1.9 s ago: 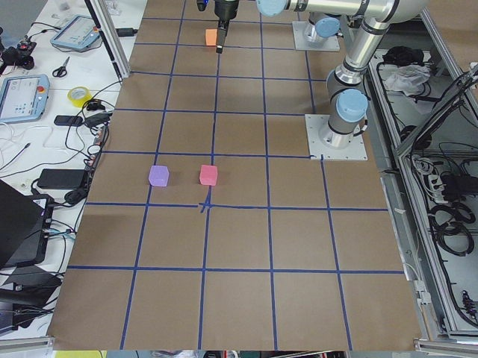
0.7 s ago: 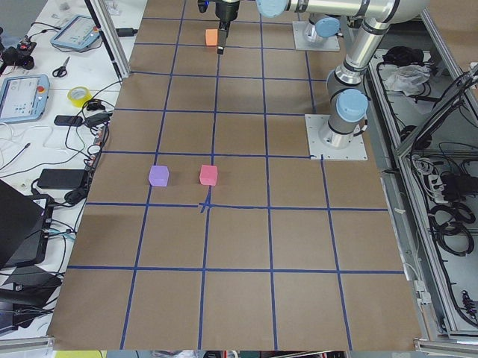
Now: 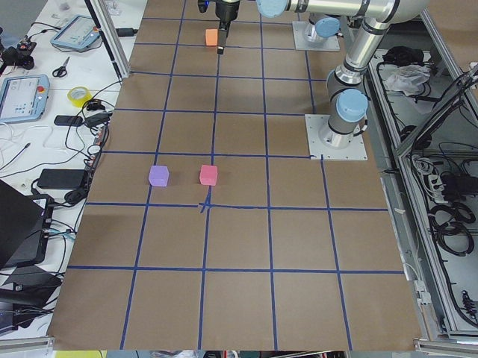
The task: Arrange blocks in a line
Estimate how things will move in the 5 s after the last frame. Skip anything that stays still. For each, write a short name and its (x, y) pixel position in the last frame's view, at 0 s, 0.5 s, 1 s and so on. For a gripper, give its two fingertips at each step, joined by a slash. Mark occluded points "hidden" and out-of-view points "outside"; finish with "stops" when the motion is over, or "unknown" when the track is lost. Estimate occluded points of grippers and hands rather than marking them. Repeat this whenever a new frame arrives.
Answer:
robot's right gripper: outside outside (231, 2)/outside (218, 12)/(217, 3) (208, 24)/(205, 14) (207, 32)/(205, 23) (207, 36)/(206, 27) (208, 39)/(208, 30) (210, 41)/(209, 32) (208, 40)/(208, 35) (203, 42)/(204, 36)

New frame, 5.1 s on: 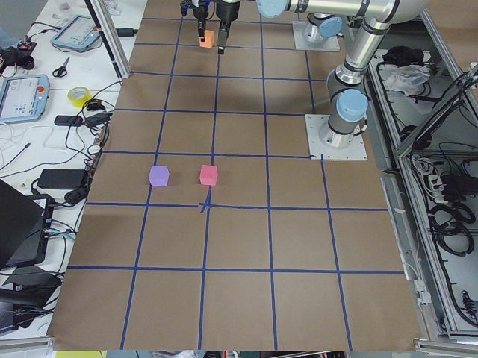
orange block: (207, 39) (207, 55) (208, 71) (208, 79) stops
robot's left gripper: (221, 54)/(224, 41) (221, 55)/(224, 41) (220, 54)/(224, 40) (219, 53)/(222, 39) (219, 54)/(222, 40) (217, 58)/(220, 44) (207, 59)/(209, 45) (200, 65)/(201, 52) (201, 79)/(202, 67) (200, 87)/(201, 76) (192, 85)/(194, 75)
robot's right gripper: (202, 45)/(204, 38) (201, 62)/(202, 55) (204, 78)/(204, 72) (205, 84)/(204, 77) (202, 84)/(202, 74) (205, 60)/(205, 48) (214, 25)/(213, 13) (226, 11)/outside (226, 8)/outside (228, 6)/outside (227, 1)/outside

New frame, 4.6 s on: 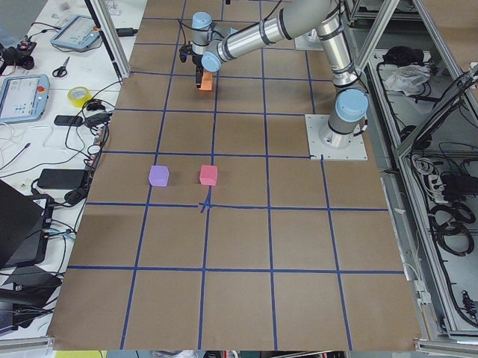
orange block: (205, 81) (205, 81) (205, 81) (205, 81) (205, 81) (205, 81) (200, 86) (193, 92) (190, 110) (191, 141) (192, 165)
robot's left gripper: (199, 87)/(200, 76) (193, 85)/(194, 76) (196, 87)/(196, 80) (196, 87)/(197, 75) (201, 89)/(201, 77) (202, 88)/(202, 79) (194, 85)/(194, 78) (186, 101)/(184, 93) (186, 138)/(183, 128) (190, 166)/(187, 155) (188, 176)/(185, 166)

